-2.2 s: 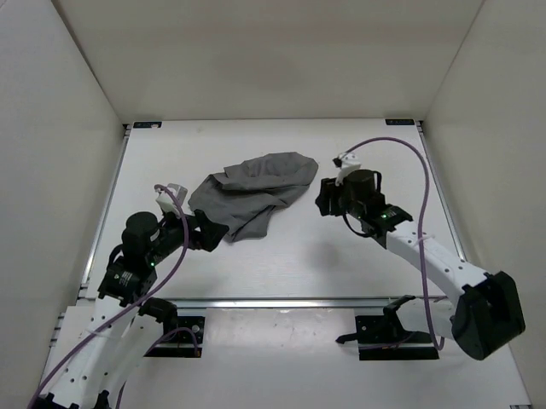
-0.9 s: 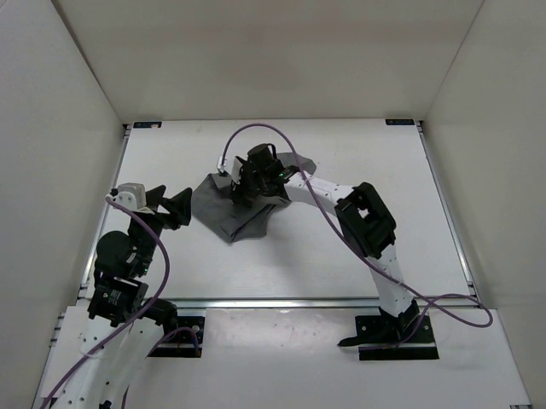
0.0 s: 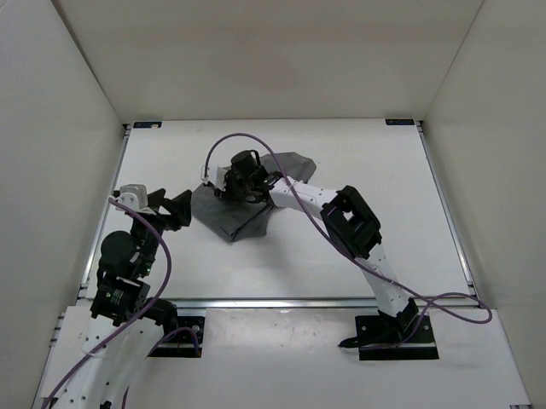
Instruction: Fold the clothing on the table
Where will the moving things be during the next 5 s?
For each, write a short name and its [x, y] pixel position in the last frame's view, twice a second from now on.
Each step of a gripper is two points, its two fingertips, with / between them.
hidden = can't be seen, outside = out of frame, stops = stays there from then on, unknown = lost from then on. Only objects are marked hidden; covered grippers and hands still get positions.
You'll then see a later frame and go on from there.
gray pleated skirt: [253, 193] [279, 202] [303, 210] [311, 215] [311, 215] [306, 209] [299, 199] [297, 157] [291, 135] [285, 128] [283, 203]
robot's left gripper: [163, 189]/[189, 190] [174, 192]/[202, 193] [214, 200]/[237, 201] [250, 178]/[268, 177] [260, 181]/[275, 178] [271, 182]/[273, 181] [252, 150]/[252, 150] [202, 125]/[202, 125] [212, 116]/[212, 116] [213, 135]/[213, 135] [226, 229]/[226, 229]
robot's right gripper: [224, 192]/[225, 187] [281, 168]/[281, 168] [337, 216]/[337, 216] [337, 222]/[337, 222] [335, 222]/[335, 222] [334, 222]/[334, 222] [338, 198]/[338, 198] [358, 152]/[358, 152] [327, 124]/[327, 124] [334, 144]/[334, 144] [310, 248]/[310, 248]

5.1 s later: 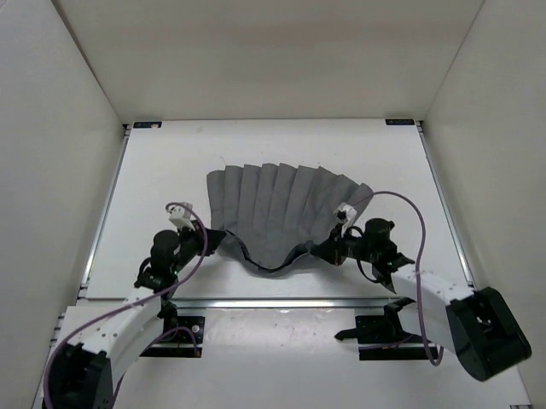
gray pleated skirt: [283, 213] [286, 213] [290, 212] [294, 199] [296, 191] [296, 195] [296, 195] [296, 195] [286, 201] [259, 209] [244, 214]
robot's left gripper: [224, 232]/[224, 232] [218, 231]/[218, 231] [217, 232]/[217, 232] [227, 169]/[227, 169] [221, 162]/[234, 156] [217, 185]/[231, 179] [227, 220]/[240, 212] [235, 217]/[235, 217] [237, 237]/[238, 236] [230, 243]/[231, 242] [225, 244]/[226, 244]
robot's right gripper: [312, 250]/[312, 250] [322, 247]/[322, 247] [338, 236]/[338, 236] [340, 188]/[340, 188] [338, 163]/[349, 165] [351, 190]/[364, 194] [346, 222]/[358, 229] [344, 215]/[353, 223] [341, 198]/[341, 198] [251, 200]/[251, 200] [224, 230]/[224, 230]

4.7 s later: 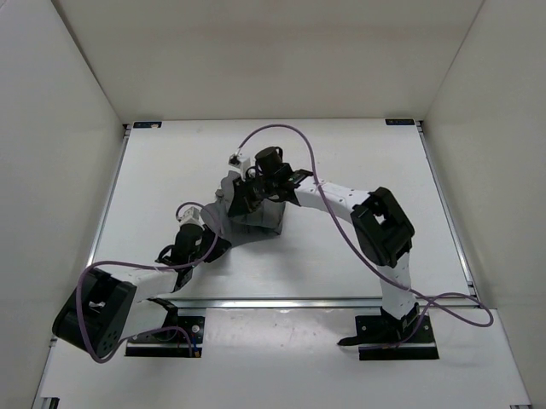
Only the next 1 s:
robot's left gripper: [228, 244]/[229, 243] [222, 245]/[223, 244] [213, 239]/[220, 235]
robot's right gripper: [230, 214]/[230, 214] [223, 238]/[223, 238] [223, 236]/[226, 231]

